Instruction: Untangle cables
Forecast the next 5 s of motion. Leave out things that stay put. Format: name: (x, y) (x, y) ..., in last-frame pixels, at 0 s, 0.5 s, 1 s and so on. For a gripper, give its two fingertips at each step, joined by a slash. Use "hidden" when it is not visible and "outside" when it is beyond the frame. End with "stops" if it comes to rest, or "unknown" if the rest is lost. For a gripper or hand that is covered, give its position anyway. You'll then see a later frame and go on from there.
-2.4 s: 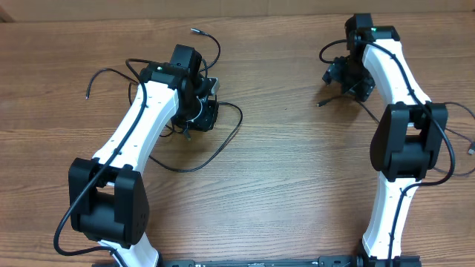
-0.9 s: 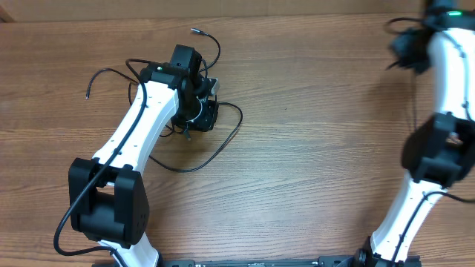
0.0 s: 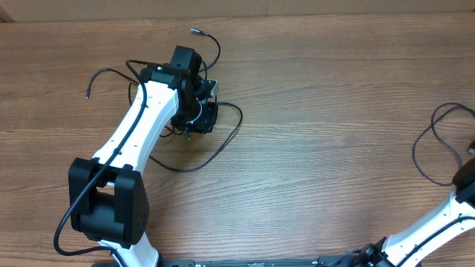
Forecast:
black cable two: (175, 105) (175, 105) (175, 105) (175, 105) (175, 105) (175, 105) (176, 107) (185, 106) (282, 69) (331, 46) (337, 68)
black cable with USB plug: (193, 100) (193, 100) (193, 100) (193, 100) (193, 100) (193, 100) (194, 101) (195, 101) (203, 95) (212, 90) (212, 89)
robot's left gripper: (210, 129)/(211, 130) (204, 127)/(209, 127) (170, 134)/(179, 131) (165, 150)/(175, 148) (160, 166)/(170, 164) (154, 144)/(174, 140) stops
robot's right gripper: outside (425, 82)/(448, 110) (356, 85)/(385, 104) (347, 89)/(385, 103) (292, 103)/(329, 113) (245, 118)/(277, 124) (225, 131)/(248, 136) (256, 135)/(256, 135) (332, 26)/(332, 26) outside outside

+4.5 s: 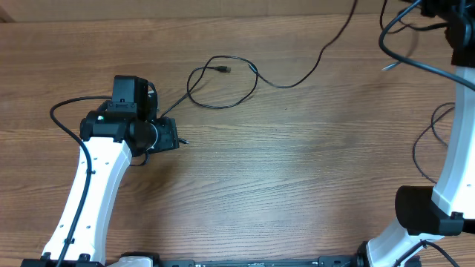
black cable two: (330, 45) (336, 66) (414, 62) (423, 75) (421, 103) (429, 120) (435, 126) (436, 126) (436, 126) (438, 125) (450, 116)
robot's right gripper: outside outside outside outside outside outside (471, 101)/outside (405, 106)/(430, 130) (391, 108)/(400, 117) (404, 106)/(404, 106) outside

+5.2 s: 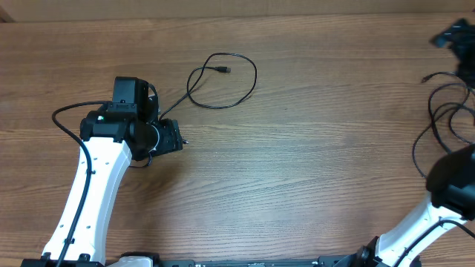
black cable with USB plug: (212, 89) (212, 89) (211, 89) (211, 90) (321, 85) (428, 91) (422, 110) stops
robot's left gripper: (157, 148)/(181, 141) (154, 143)/(178, 136) (154, 145)/(178, 139) (154, 146)/(178, 140) (154, 146)/(178, 140) (154, 146)/(178, 140) (156, 130)/(179, 124) (153, 171)/(181, 166) (139, 176)/(178, 171) stops
robot's right gripper: (434, 41)/(458, 69) (248, 74)/(276, 62) (245, 81)/(254, 78) (242, 71)/(256, 66) (378, 25)/(378, 25) outside (368, 68)/(398, 83) (313, 112)/(349, 118) (328, 119)/(366, 124) (330, 119)/(369, 125) (340, 118)/(381, 120)

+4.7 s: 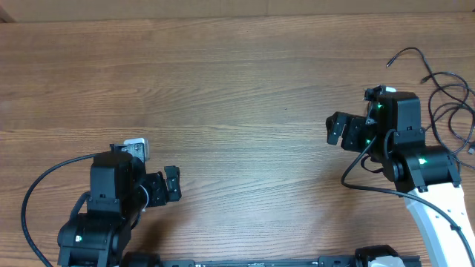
robot's left gripper: (138, 175)/(177, 171) (138, 176)/(177, 171) (138, 176)/(177, 171) (138, 176)/(177, 171) (138, 176)/(177, 171) (138, 176)/(177, 171) (138, 176)/(177, 171) (134, 159)/(175, 159) (134, 150)/(174, 153) (129, 148)/(171, 151) (136, 154)/(177, 160)
robot's right gripper: (330, 122)/(368, 129) (345, 128)/(386, 127) (350, 143)/(391, 138) (339, 150)/(380, 146) stops

